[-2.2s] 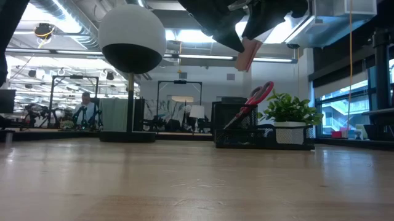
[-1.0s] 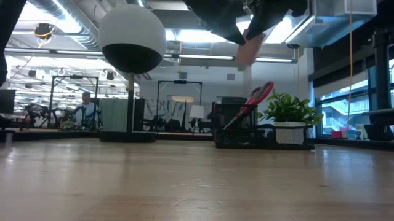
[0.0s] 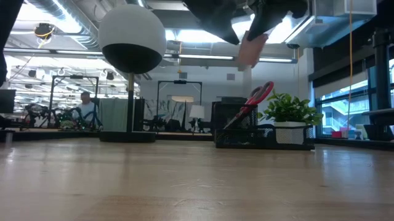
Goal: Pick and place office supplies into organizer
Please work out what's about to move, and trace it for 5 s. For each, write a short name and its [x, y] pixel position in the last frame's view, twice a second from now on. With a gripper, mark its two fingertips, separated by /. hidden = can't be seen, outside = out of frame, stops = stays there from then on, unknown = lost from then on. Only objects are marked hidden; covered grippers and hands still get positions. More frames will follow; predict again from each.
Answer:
pink sticky note pad: [251, 50] [269, 43] [288, 37] [298, 38] [298, 53] [297, 67] [293, 80] [288, 87] [290, 91] [287, 90] [285, 94]
robot's left gripper: [233, 42]/[237, 43] [224, 37]/[228, 36] [221, 42]/[224, 40] [197, 24]/[200, 17] [162, 24]/[163, 15] [160, 26]/[162, 16] [159, 28]/[161, 19] [159, 29]/[160, 20] [158, 31]/[161, 22] stops
robot's right gripper: [247, 40]/[247, 40] [263, 15]/[263, 15] [291, 3]/[291, 3] [300, 28]/[299, 28] [305, 59]/[305, 60] [296, 64]/[295, 64] [293, 69]/[293, 69] [291, 82]/[290, 82] [290, 80]/[289, 80] [288, 78]/[287, 78] [287, 86]/[286, 85]

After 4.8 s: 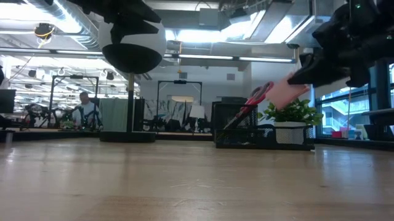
pink sticky note pad: [287, 91] [283, 97] [281, 102] [278, 106] [275, 115] [271, 122] [269, 123] [269, 124] [270, 126] [271, 129] [274, 133]
black mesh desk organizer: [257, 131] [257, 131] [257, 131] [257, 131] [255, 131] [251, 131] stops
red-handled scissors: [251, 104] [251, 104] [251, 104] [251, 104] [248, 104] [245, 104] stops
robot's right gripper: [288, 81]/[287, 80] [283, 86]/[283, 86] [279, 91]/[279, 91] [276, 95]/[276, 95] [273, 106]/[272, 106] [272, 113]/[271, 113] [270, 116]/[268, 115] [271, 117]/[268, 115] [274, 120]/[269, 118] [277, 123]/[272, 122] [277, 124]/[272, 124]

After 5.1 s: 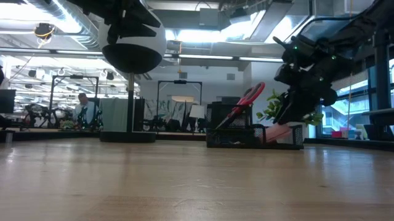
robot's left gripper: [156, 35]/[160, 27] [156, 35]/[160, 27] [150, 21]/[153, 13] [116, 20]/[118, 14] [107, 17]/[106, 9] [101, 28]/[98, 20] [105, 41]/[103, 34] [107, 60]/[106, 53] stops
robot's right gripper: [278, 124]/[273, 124] [282, 111]/[277, 114] [279, 36]/[275, 45] [297, 9]/[295, 18] [306, 15]/[304, 23] [313, 26]/[313, 33] [313, 26]/[313, 33] [313, 29]/[313, 35] [298, 57]/[298, 62] [297, 69]/[298, 74] [298, 75]/[299, 79]

